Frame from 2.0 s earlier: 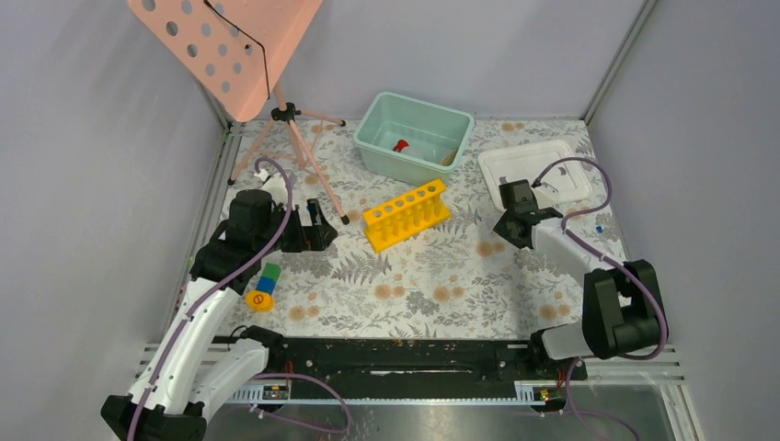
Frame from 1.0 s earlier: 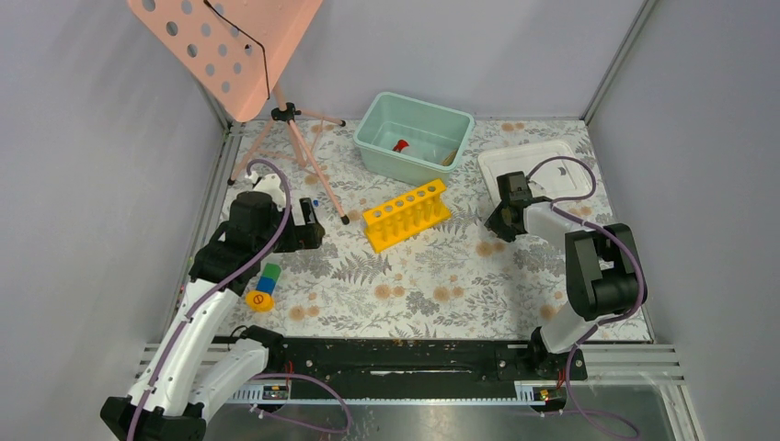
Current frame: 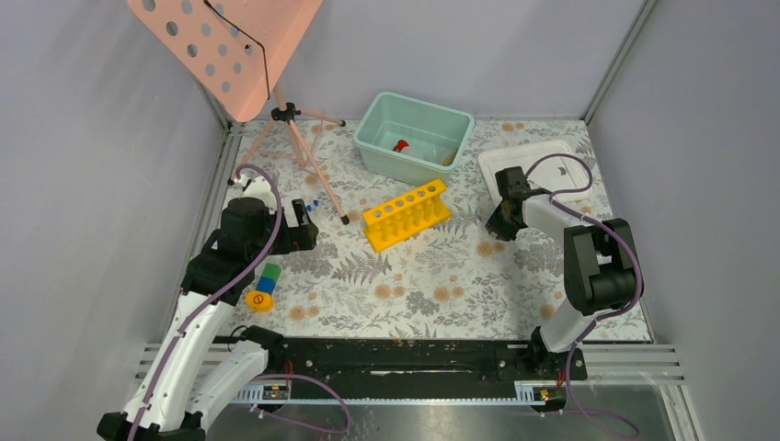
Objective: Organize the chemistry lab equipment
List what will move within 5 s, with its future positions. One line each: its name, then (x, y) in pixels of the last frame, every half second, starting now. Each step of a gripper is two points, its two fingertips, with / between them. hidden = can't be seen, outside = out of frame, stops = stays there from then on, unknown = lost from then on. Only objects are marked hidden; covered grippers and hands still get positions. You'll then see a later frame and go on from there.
robot's right gripper: (492, 232)/(498, 236) (492, 233)/(499, 237) (491, 229)/(497, 233) (491, 235)/(496, 239) (480, 239)/(487, 246) (494, 212)/(509, 221) (490, 228)/(500, 235) (488, 231)/(493, 235) (511, 194)/(527, 196) (513, 213)/(521, 210) (513, 220)/(518, 217)

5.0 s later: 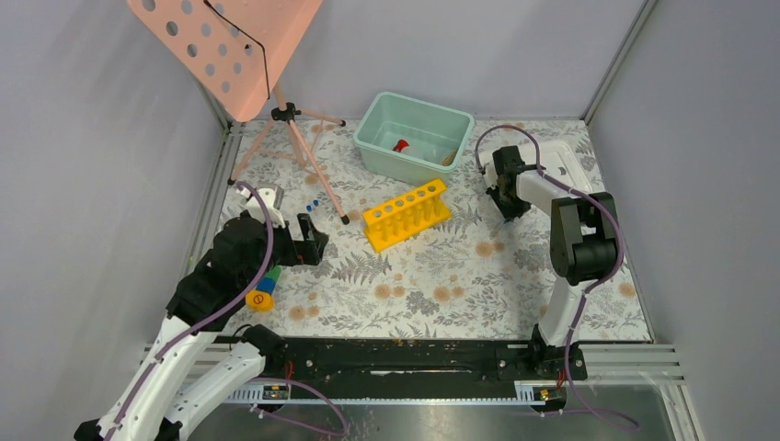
robot's right gripper: (512, 219)/(518, 216) (510, 216)/(516, 212) (505, 215)/(511, 211) (495, 230)/(500, 227) (484, 239)/(496, 238) (487, 229)/(496, 236) (493, 221)/(505, 228) (580, 198)/(590, 200) (624, 219)/(632, 217) (628, 228)/(637, 225) (612, 243)/(625, 239)

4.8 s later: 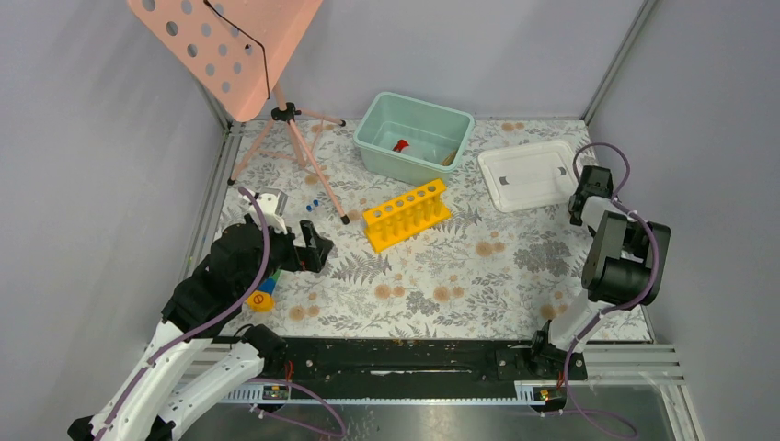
blue-capped test tube: hidden hidden hidden hidden hidden hidden hidden (440, 213) (422, 232) (404, 247) (401, 249)
robot's left gripper: (295, 235)/(331, 241) (294, 235)/(330, 241) (293, 235)/(330, 241) (293, 235)/(330, 240) (289, 233)/(327, 237) (287, 233)/(325, 237) (286, 233)/(324, 237) (318, 233)/(351, 243) (365, 219)/(386, 231) (383, 232)/(399, 238) (387, 248)/(402, 250)
robot's right gripper: (618, 240)/(630, 235) (603, 253)/(616, 249) (601, 261)/(615, 258) (602, 257)/(616, 256) (598, 256)/(603, 255) (581, 248)/(583, 248) (544, 205)/(546, 205) (448, 207)/(450, 206) (413, 249)/(413, 247) (400, 255)/(400, 254) (398, 253)/(398, 252)

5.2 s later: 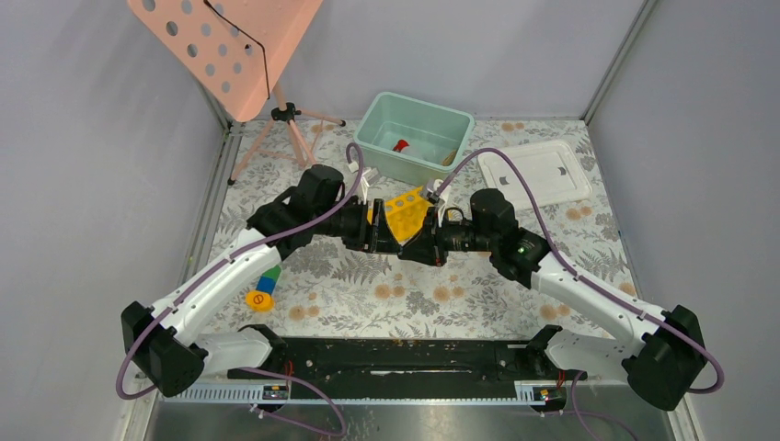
robot's left gripper: (388, 248)/(402, 251) (390, 252)/(403, 252) (394, 253)/(405, 252) (388, 247)/(400, 246) (390, 247)/(402, 245) (394, 252)/(400, 251) (395, 254)/(398, 253) (379, 250)/(382, 250) (315, 219)/(319, 218) (291, 210)/(295, 208) (289, 208)/(293, 206)
robot's right gripper: (398, 253)/(399, 252) (398, 255)/(398, 253) (398, 254)/(398, 252) (398, 256)/(399, 254) (398, 256)/(399, 255) (398, 259)/(399, 258) (396, 262)/(398, 259) (401, 263)/(409, 250) (418, 266)/(437, 239) (434, 256)/(460, 234) (434, 256)/(460, 235)

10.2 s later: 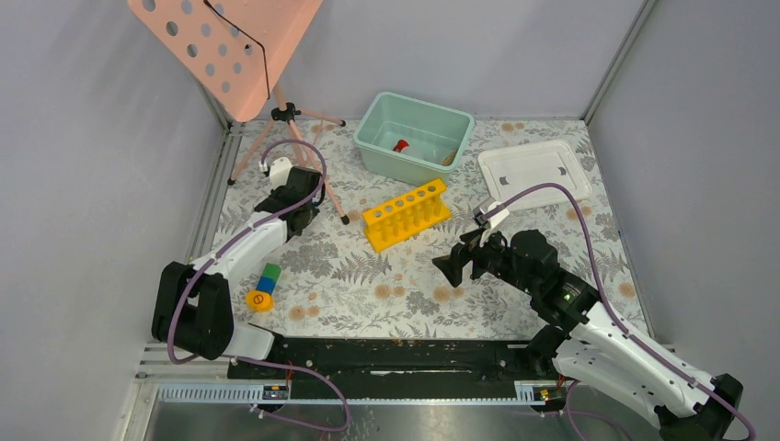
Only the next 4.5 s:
white plastic lid: (534, 175) (534, 175) (534, 175) (534, 175) (534, 175) (534, 175) (534, 175) (529, 178) (545, 169) (540, 139)
robot's left gripper: (296, 212)/(302, 209) (293, 215)/(298, 212) (285, 211)/(305, 200) (305, 232)/(338, 229) (269, 235)/(306, 229) (261, 234)/(299, 227) (258, 235)/(296, 227) (264, 235)/(302, 228) (293, 235)/(326, 236) (328, 233)/(353, 238)
robot's right gripper: (433, 259)/(459, 237) (434, 259)/(459, 237) (442, 231)/(477, 224) (505, 198)/(521, 210) (515, 196)/(522, 209) (516, 201)/(522, 213) (516, 209)/(517, 213) (516, 213)/(516, 213) (525, 211)/(525, 211) (528, 194)/(528, 194)

